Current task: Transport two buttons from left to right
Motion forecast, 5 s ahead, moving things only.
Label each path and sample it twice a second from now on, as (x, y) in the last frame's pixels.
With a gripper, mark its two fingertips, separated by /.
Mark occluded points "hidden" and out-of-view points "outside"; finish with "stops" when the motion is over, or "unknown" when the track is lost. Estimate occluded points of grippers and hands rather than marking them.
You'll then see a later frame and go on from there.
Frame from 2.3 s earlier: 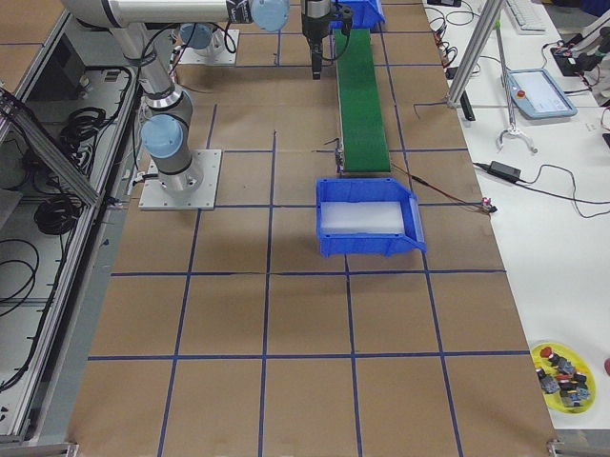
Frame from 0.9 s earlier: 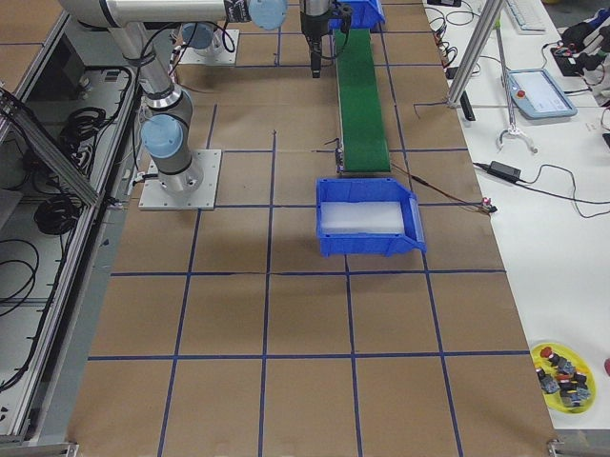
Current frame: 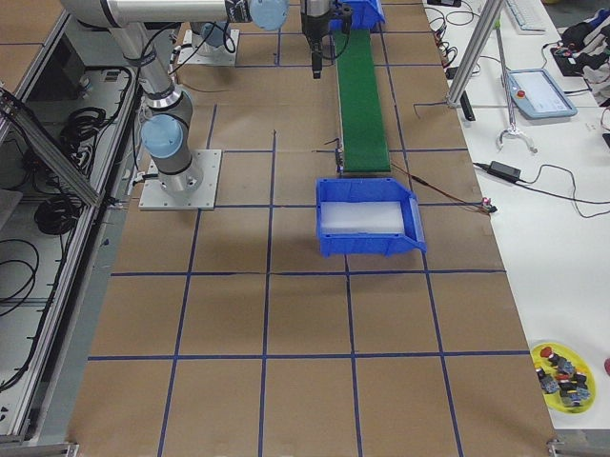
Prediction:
robot's left gripper: outside outside outside outside/(333, 7) (328, 7)/(329, 16) (328, 10)/(328, 16) (330, 4)/(331, 8) outside outside outside (349, 14)/(348, 19)

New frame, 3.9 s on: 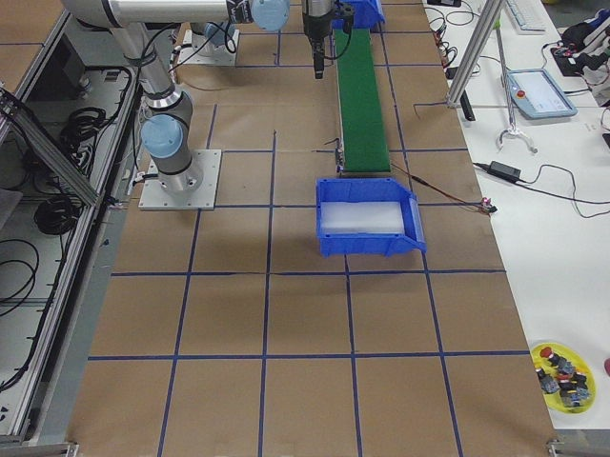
yellow-capped push button: hidden hidden hidden (355, 34) (355, 39) (355, 44) (355, 49) (356, 51) hidden hidden hidden
robot's left gripper: outside outside (349, 11)/(349, 16) (351, 35)/(351, 40) (351, 40)/(351, 46) (353, 24)/(356, 36) (350, 5)/(352, 16) outside outside outside outside
robot's right gripper: (319, 59)/(319, 78) (319, 59)/(319, 79) (319, 60)/(319, 79) (318, 60)/(319, 79) (318, 60)/(319, 79) (318, 60)/(319, 79) (323, 63)/(324, 82) (346, 70)/(348, 89) (356, 83)/(358, 102) (362, 94)/(364, 113) (363, 94)/(365, 113)

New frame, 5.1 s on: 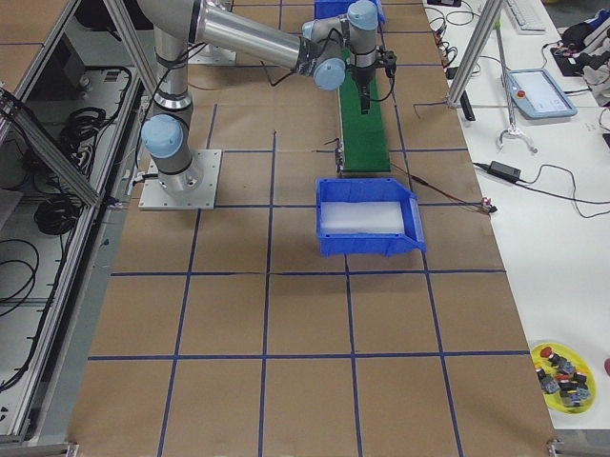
yellow-capped push button: hidden hidden hidden (357, 75) (358, 78) (358, 82) (358, 85) (359, 89) (360, 92) (360, 95) (360, 99)
robot's left gripper: outside (353, 4)/(354, 14) (354, 11)/(355, 16) (354, 6)/(354, 10) outside outside outside (349, 2)/(350, 7) (350, 15)/(350, 19) (354, 29)/(354, 34) (352, 32)/(353, 37)

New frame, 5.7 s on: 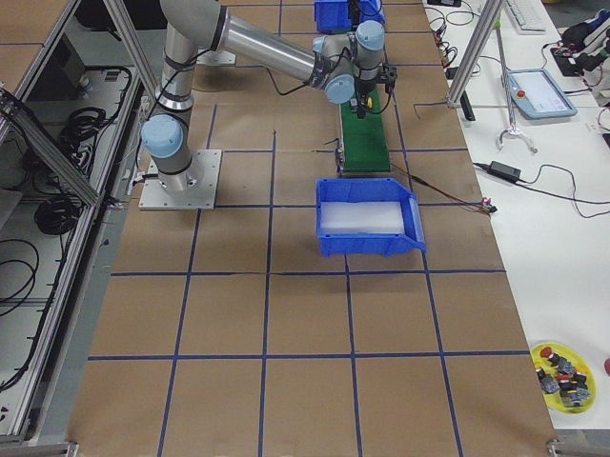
yellow-capped push button: (361, 104) (362, 108) (363, 112) (364, 115) (365, 119) (373, 128) (386, 142) (377, 170) (364, 199) (354, 215) (349, 219)
robot's left gripper: (348, 13)/(351, 24) outside/(334, 4) outside outside outside outside stops
robot's right gripper: (363, 100)/(361, 120) (362, 102)/(360, 122) (361, 105)/(358, 125) (359, 111)/(357, 127) (359, 121)/(359, 129) (374, 117)/(375, 126) (381, 144)/(383, 154) (372, 176)/(373, 188) (359, 202)/(360, 214) (347, 215)/(348, 226) (339, 219)/(340, 229)

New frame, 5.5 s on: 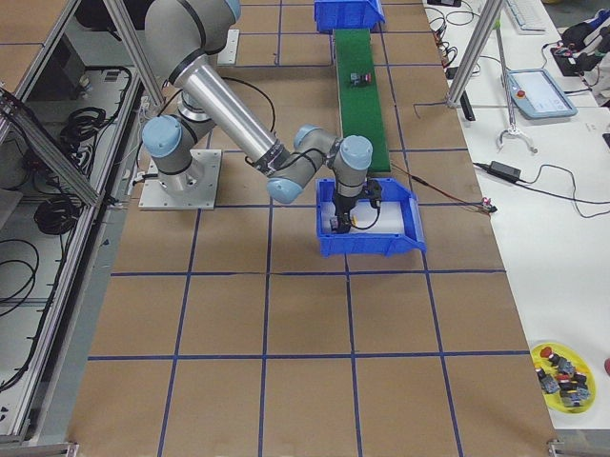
red-capped push button: (360, 78) (361, 82) (361, 87) (362, 91) (362, 94) (363, 99) (363, 103) (365, 107) (369, 110) (372, 113) (379, 121)
robot's right gripper: (338, 217)/(340, 233) (355, 202)/(360, 224) (378, 157)/(383, 180) (379, 98)/(380, 116) (366, 66)/(368, 82) (359, 79)/(361, 96) (358, 90)/(360, 108) (359, 96)/(360, 114) (358, 102)/(359, 118) (364, 113)/(364, 121) (375, 118)/(375, 127)

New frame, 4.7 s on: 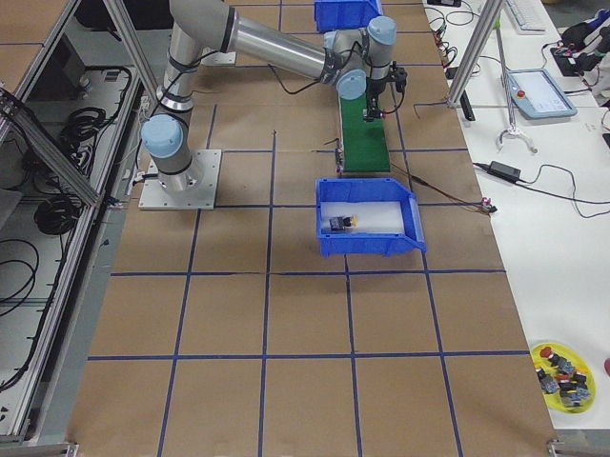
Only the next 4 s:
red-capped push button: (374, 114) (381, 129) (383, 173) (385, 202) (385, 215) (384, 218) stops
robot's right gripper: (368, 113)/(369, 121) (377, 127)/(377, 137) (377, 173)/(378, 183) (380, 203)/(381, 214) (377, 216)/(378, 227) (380, 214)/(382, 229) (388, 194)/(394, 219) (386, 153)/(389, 178) (354, 89)/(350, 110)

